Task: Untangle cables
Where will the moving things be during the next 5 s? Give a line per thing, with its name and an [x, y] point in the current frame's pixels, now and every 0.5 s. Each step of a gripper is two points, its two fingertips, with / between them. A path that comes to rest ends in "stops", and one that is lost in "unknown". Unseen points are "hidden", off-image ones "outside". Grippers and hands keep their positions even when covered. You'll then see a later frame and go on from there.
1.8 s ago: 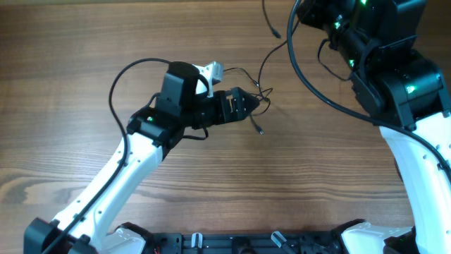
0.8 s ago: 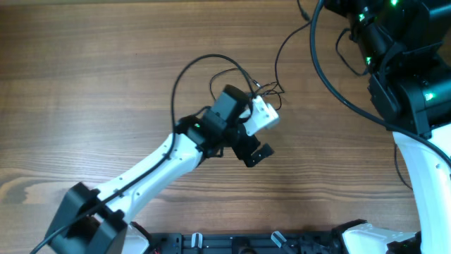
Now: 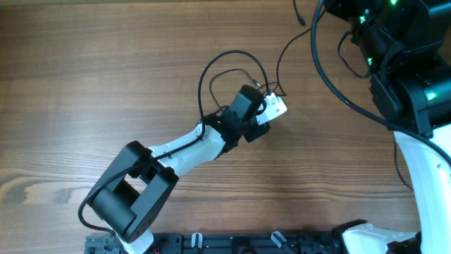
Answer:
thin black cable: [250, 97] [250, 97] [252, 97] [252, 97] [252, 97] [252, 97] [252, 97] [252, 97] [250, 98] [281, 94] [367, 85]
thicker black cable with silver plug: [292, 42] [326, 42] [420, 34] [389, 96] [375, 125] [375, 119] [382, 115] stops
robot's left gripper: [265, 114]/[265, 114] [243, 110]/[244, 110] [240, 113]/[241, 113] [224, 112]/[224, 112] [182, 93]/[183, 93] [153, 99]/[175, 94] [149, 105]/[184, 98] [149, 105]/[184, 98] [149, 105]/[184, 98] [148, 109]/[184, 102] [148, 110]/[184, 102]
robot's right gripper: outside outside outside outside outside [393, 46]/[420, 71] [279, 85]/[302, 103] [261, 107]/[277, 125] [274, 117]/[275, 117] [307, 44]/[307, 44] [424, 2]/[424, 2]

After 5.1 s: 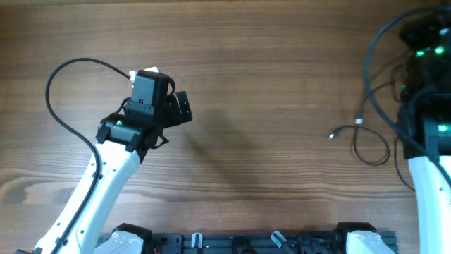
thin black cable: [384, 83] [435, 114] [432, 123] stops
robot's left gripper: [148, 110]/[184, 102] [148, 110]/[184, 102] [148, 110]/[184, 102] [148, 110]/[184, 102] [148, 110]/[184, 102] [148, 110]/[184, 102] [143, 108]/[176, 100] [105, 123]/[137, 115] [90, 132]/[121, 122] [104, 142]/[135, 128] [104, 142]/[136, 128]
robot's right gripper: outside outside outside [348, 41]/[375, 55] [306, 46]/[336, 53] stops

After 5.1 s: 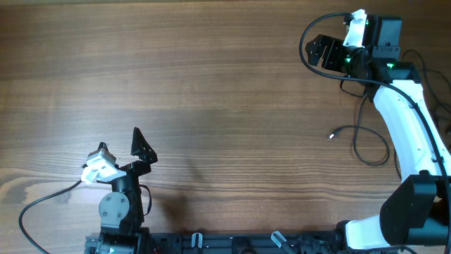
robot's right gripper: [307, 46]/[337, 53] [307, 46]/[337, 53] [311, 38]/[342, 45] [320, 49]/[355, 54] [335, 104]/[373, 107] [334, 124]/[370, 127] [320, 132]/[356, 132] [319, 132]/[356, 129] [321, 131]/[361, 127] stops

